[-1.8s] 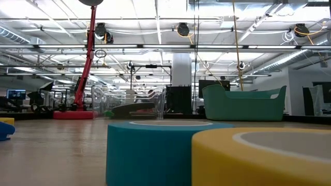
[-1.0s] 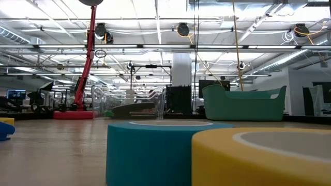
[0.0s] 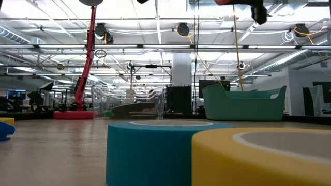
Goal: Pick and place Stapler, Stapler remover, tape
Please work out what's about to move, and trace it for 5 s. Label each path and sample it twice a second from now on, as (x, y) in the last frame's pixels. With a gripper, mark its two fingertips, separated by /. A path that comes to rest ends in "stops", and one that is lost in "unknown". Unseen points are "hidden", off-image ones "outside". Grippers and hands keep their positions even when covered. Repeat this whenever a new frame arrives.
red tape roll: (226, 1) (229, 37) (232, 73) hidden hidden hidden hidden hidden hidden hidden hidden
robot's left gripper: outside (183, 6)/outside (176, 2)/outside outside outside outside outside outside outside (141, 4)/outside (143, 2)/outside
robot's right gripper: (221, 5)/(222, 8) (212, 33)/(213, 35) (232, 80)/(233, 80) (242, 106)/(243, 106) (240, 112)/(243, 112) (225, 91)/(230, 93) (215, 23)/(216, 32) outside outside outside outside

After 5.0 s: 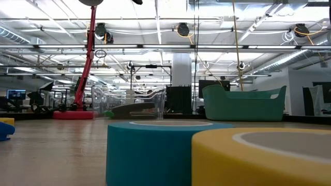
robot's left gripper: (143, 2)/outside (146, 2)/outside outside outside (153, 7)/outside (155, 11)/outside (155, 11)/outside (156, 11)/outside (158, 15)/outside (73, 38)/(79, 29) outside
robot's right gripper: outside outside outside outside outside outside outside outside outside outside outside/(292, 1)

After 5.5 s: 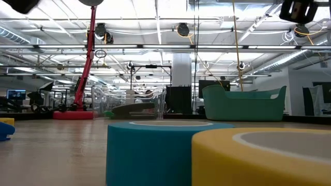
robot's left gripper: outside outside outside outside outside (46, 10)/(46, 10) outside outside outside outside outside

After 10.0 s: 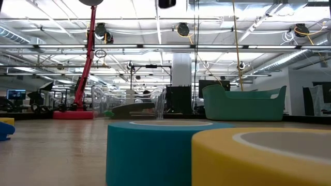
robot's left gripper: outside outside outside outside outside outside outside (143, 12)/(143, 11) (140, 19)/(140, 19) (131, 32)/(131, 32) (132, 32)/(132, 32)

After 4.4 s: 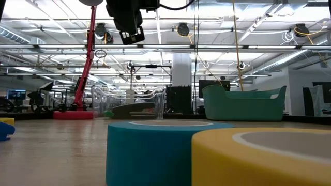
robot's left gripper: (134, 31)/(133, 30) (132, 32)/(131, 30) (133, 33)/(133, 32) (136, 32)/(136, 31) (154, 24)/(154, 23) outside outside (41, 35)/(41, 33) (6, 109)/outside outside outside

